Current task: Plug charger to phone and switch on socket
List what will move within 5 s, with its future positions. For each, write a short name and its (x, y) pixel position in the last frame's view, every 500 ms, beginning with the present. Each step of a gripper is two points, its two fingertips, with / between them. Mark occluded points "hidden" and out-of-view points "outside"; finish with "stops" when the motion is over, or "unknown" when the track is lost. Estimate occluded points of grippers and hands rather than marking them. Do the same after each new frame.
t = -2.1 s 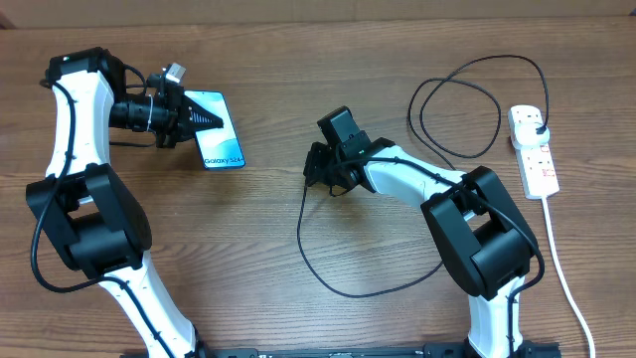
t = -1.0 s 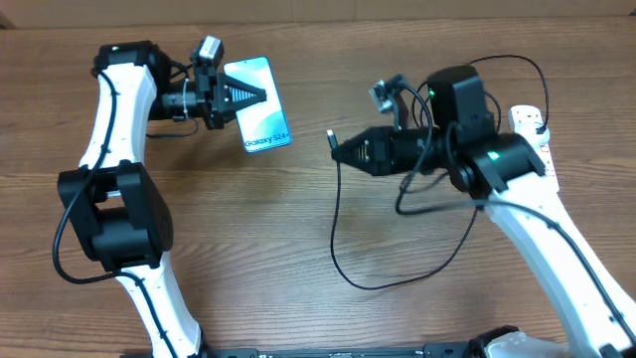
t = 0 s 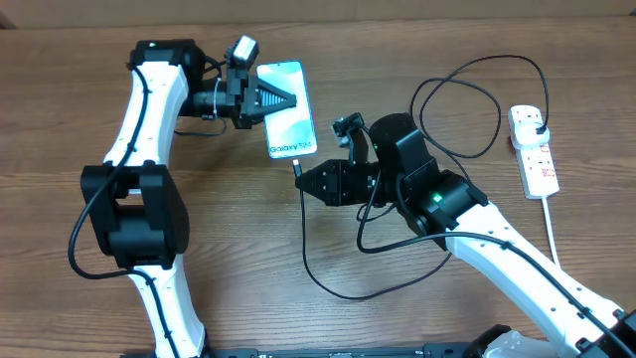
Galaxy smartphone with blue screen: (287, 109) (288, 108) (289, 106) (289, 105) (289, 105) (288, 104) (287, 103) (288, 103) (293, 114) (290, 128) (287, 142)
black charger cable plug: (297, 169) (296, 166) (295, 163) (295, 161) (297, 160) (297, 158) (297, 156) (298, 157) (298, 167) (293, 180) (291, 190)
robot's left gripper: (294, 99)/(294, 99) (297, 98)/(297, 98) (297, 96)/(297, 96) (297, 96)/(297, 95) (297, 95)/(297, 95) (296, 94)/(296, 94) (296, 93)/(296, 92) (296, 95)/(296, 94) (303, 103)/(303, 102) (292, 134)/(292, 134) (291, 143)/(292, 142)
robot's right gripper: (300, 183)/(300, 183) (299, 182)/(299, 182) (298, 178)/(298, 178) (298, 176)/(298, 176) (301, 172)/(301, 172) (300, 169)/(300, 169) (299, 166)/(299, 166) (301, 166)/(301, 166) (311, 160)/(325, 162) (334, 172)/(357, 178) (339, 176)/(364, 181)

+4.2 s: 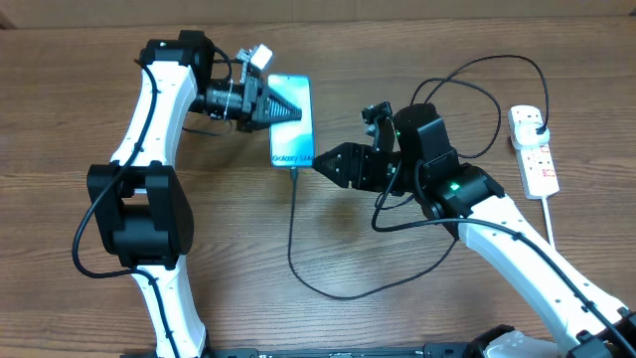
Galaxy smartphone with blue screen: (291, 120) (289, 134) (287, 147) (284, 160) (279, 166) (278, 172) (280, 175) stops
black charger cable plug: (294, 174) (292, 184) (290, 194) (288, 204) (283, 210) (282, 215) stops
robot's left gripper: (299, 116)/(299, 116) (291, 139)/(291, 139) (291, 146)/(292, 146) (290, 156)/(290, 156) (283, 159)/(284, 159) (282, 172)/(285, 171) (279, 173)/(285, 170) (272, 175)/(283, 170) (254, 169)/(274, 164) (231, 98)/(256, 95) (208, 56)/(260, 54)
robot's right gripper: (318, 164)/(337, 167) (337, 175)/(361, 180) (340, 177)/(365, 182) (342, 177)/(365, 182) (342, 178)/(365, 183) (344, 181)/(367, 186) (345, 181)/(370, 186) (346, 180)/(372, 186) (351, 179)/(379, 186) (438, 144)/(449, 152) (571, 129)/(571, 129)

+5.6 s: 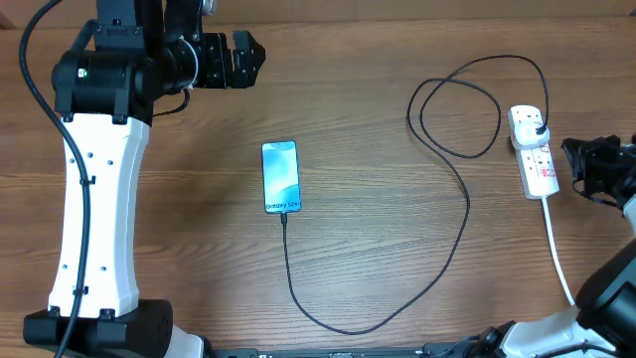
robot's right gripper: (566, 143)/(566, 143) (559, 143)/(559, 143) (550, 147)/(550, 147) (547, 145)/(547, 145) (545, 145)/(545, 145) (543, 148)/(543, 148) (544, 149)/(544, 149) (605, 120)/(605, 120) (501, 161)/(501, 161) (471, 204)/(524, 219) (483, 181)/(538, 197)

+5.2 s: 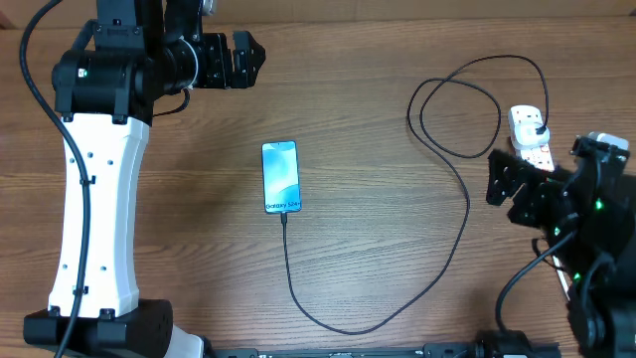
robot's left gripper: (208, 57)/(261, 55) (208, 57)/(261, 55) (208, 57)/(261, 55) (208, 57)/(261, 55) (208, 57)/(261, 55) (208, 57)/(261, 55) (208, 57)/(260, 55) (201, 139)/(255, 142) (181, 169)/(237, 176) (157, 189)/(217, 191) (167, 208)/(223, 211)
robot's right gripper: (496, 153)/(553, 167) (491, 157)/(548, 162) (478, 183)/(531, 184) (471, 192)/(522, 194) (466, 197)/(516, 200) stops

